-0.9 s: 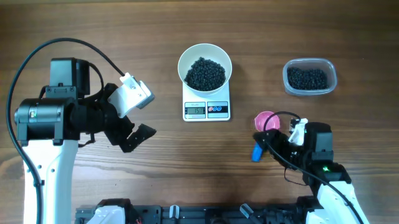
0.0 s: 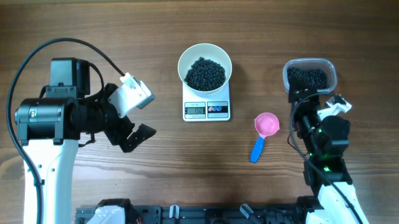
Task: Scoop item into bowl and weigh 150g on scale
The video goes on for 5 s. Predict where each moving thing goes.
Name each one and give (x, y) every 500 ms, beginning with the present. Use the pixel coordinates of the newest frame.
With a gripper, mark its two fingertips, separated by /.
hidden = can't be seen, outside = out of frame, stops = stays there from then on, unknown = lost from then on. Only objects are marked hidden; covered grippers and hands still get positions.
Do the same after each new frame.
robot's left gripper: (134, 103)/(154, 132) (134, 103)/(154, 132) (134, 103)/(154, 132) (134, 103)/(154, 132) (134, 103)/(154, 132) (107, 112)/(146, 126) (110, 127)/(142, 132) (105, 120)/(136, 121) (121, 120)/(148, 121) stops
robot's right gripper: (293, 78)/(295, 96) (286, 106)/(312, 109) (285, 115)/(320, 112) stops

